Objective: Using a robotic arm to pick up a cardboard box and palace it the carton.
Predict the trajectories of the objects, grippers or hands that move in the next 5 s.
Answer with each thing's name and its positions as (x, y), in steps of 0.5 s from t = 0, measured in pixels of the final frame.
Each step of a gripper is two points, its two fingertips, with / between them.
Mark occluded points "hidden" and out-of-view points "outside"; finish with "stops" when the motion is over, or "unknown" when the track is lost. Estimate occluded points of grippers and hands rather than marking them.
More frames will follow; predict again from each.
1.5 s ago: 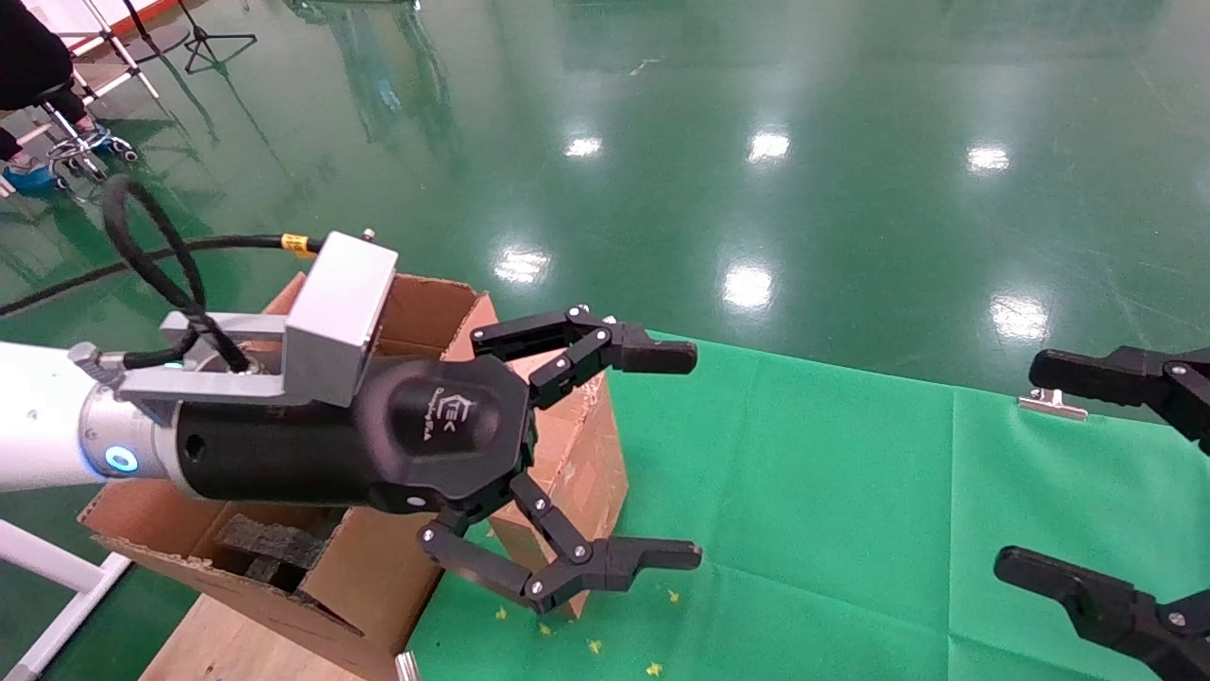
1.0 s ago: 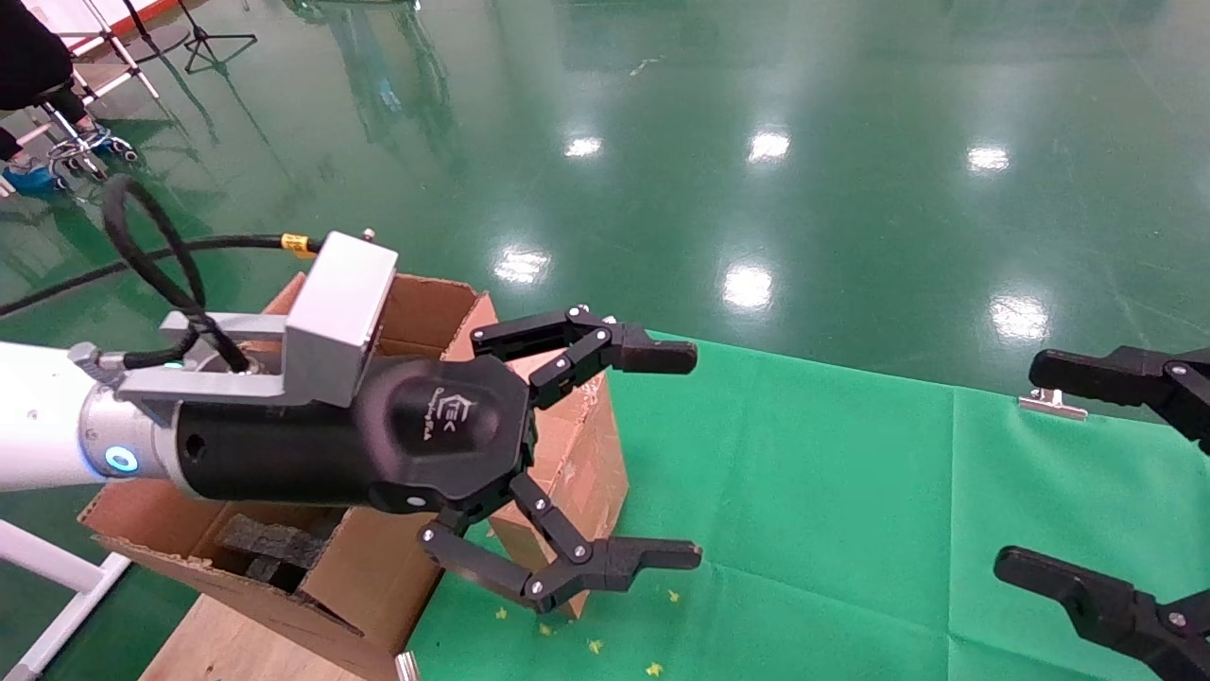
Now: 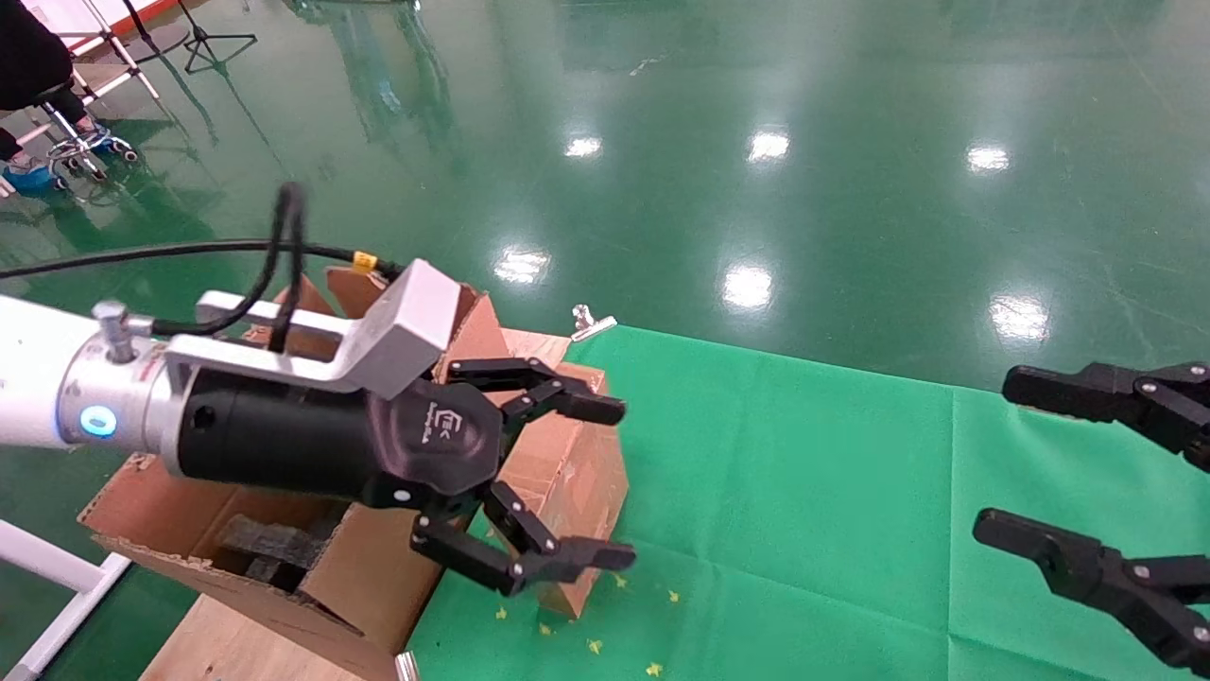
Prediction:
small brown cardboard box: (558, 486) (558, 486) (558, 486) (558, 486) (558, 486) (558, 486) (557, 487) (560, 494) (571, 376) (397, 179) (251, 265)
robot's left gripper: (625, 541)/(623, 421) (569, 507)/(559, 412) (553, 469)/(526, 400) (564, 467)/(522, 415) (585, 486)/(539, 440) (587, 493)/(541, 446) (585, 491)/(546, 452) (579, 484)/(557, 461) (569, 363)/(560, 355) (394, 150)/(385, 144) (240, 243)/(231, 238)
robot's right gripper: (1197, 592)/outside (1171, 539)/(1184, 465) (1168, 508)/(1171, 489) (1168, 503)/(1170, 494) (1168, 503)/(1170, 494) (1168, 508)/(1172, 488) (1173, 540)/(1186, 464) (1200, 595)/outside outside stops

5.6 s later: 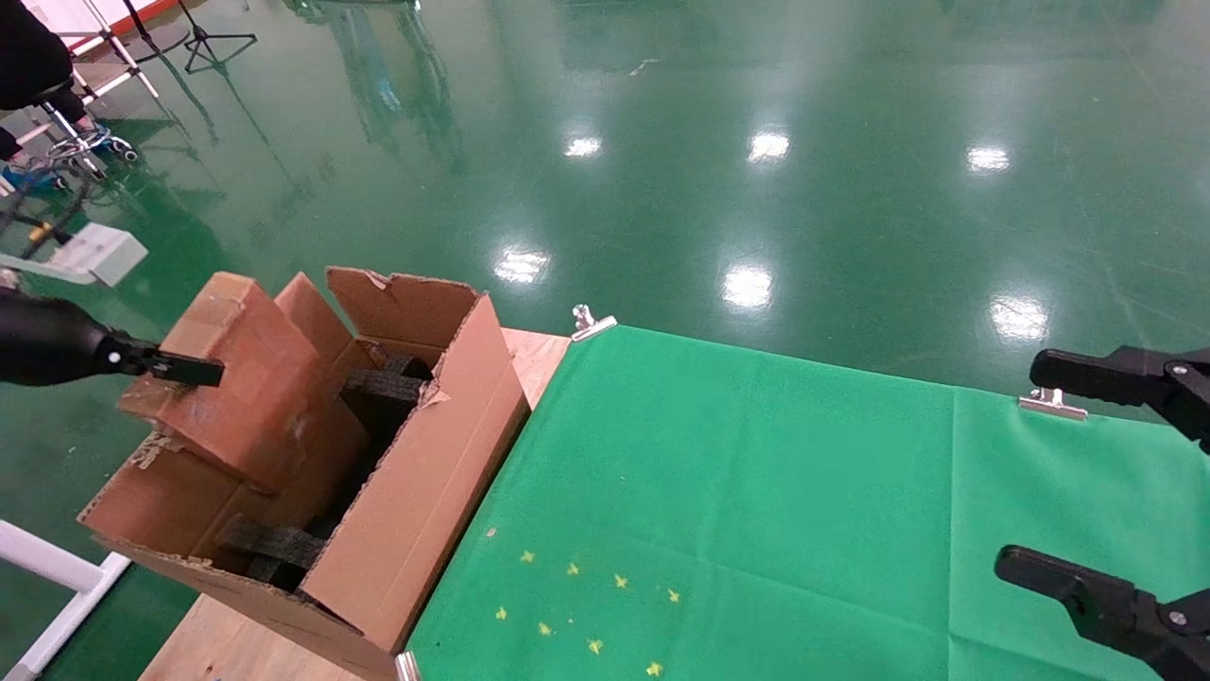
small brown cardboard box: (234, 384) (250, 418) (242, 424) (267, 437) (283, 448) (299, 460) (302, 459) (310, 463) (335, 486) stops
robot's left gripper: (227, 355)/(219, 352) (229, 395)/(221, 392) (229, 403)/(222, 400) (254, 420)/(247, 418) (281, 437)/(275, 434) (298, 452)/(293, 449) (306, 453)/(300, 450) (306, 452)/(288, 445) (311, 435)/(270, 419) (347, 344)/(295, 334) (405, 235)/(370, 250)

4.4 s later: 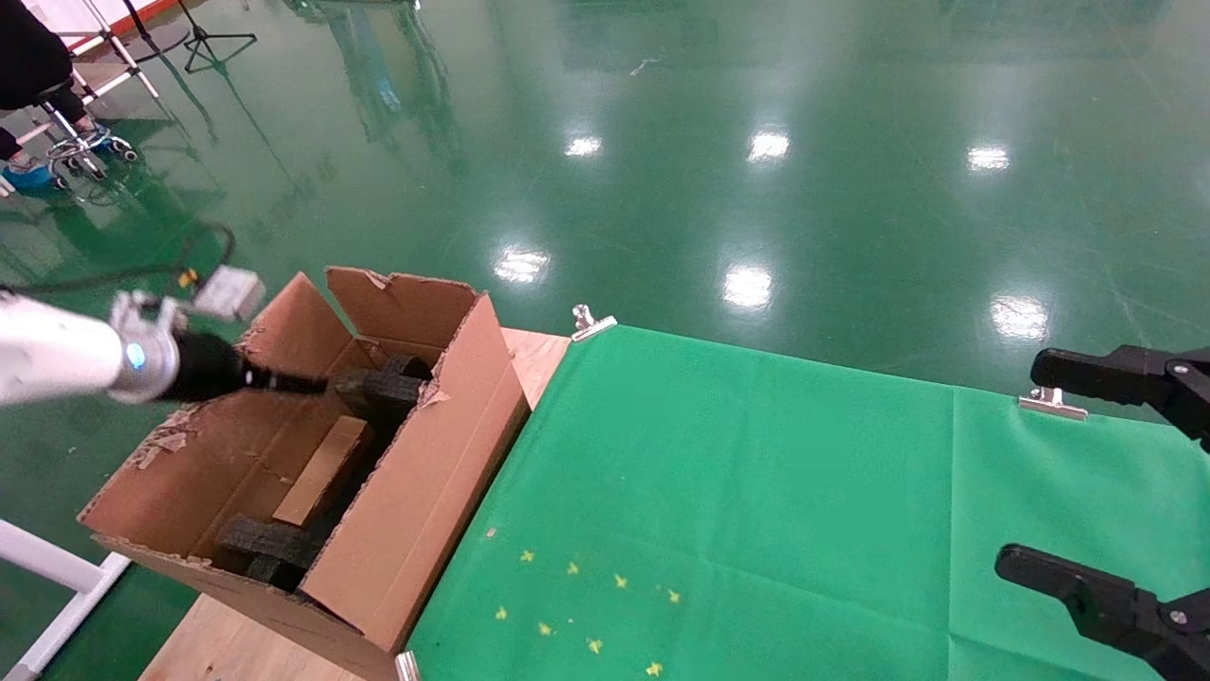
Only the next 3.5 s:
robot's left gripper: (336, 367)/(284, 353) (396, 256)/(356, 265) (416, 194)/(394, 219) (468, 212)/(442, 215) (534, 251)/(509, 223) (600, 326)/(581, 255) (665, 461)/(658, 328) (695, 564)/(697, 388)

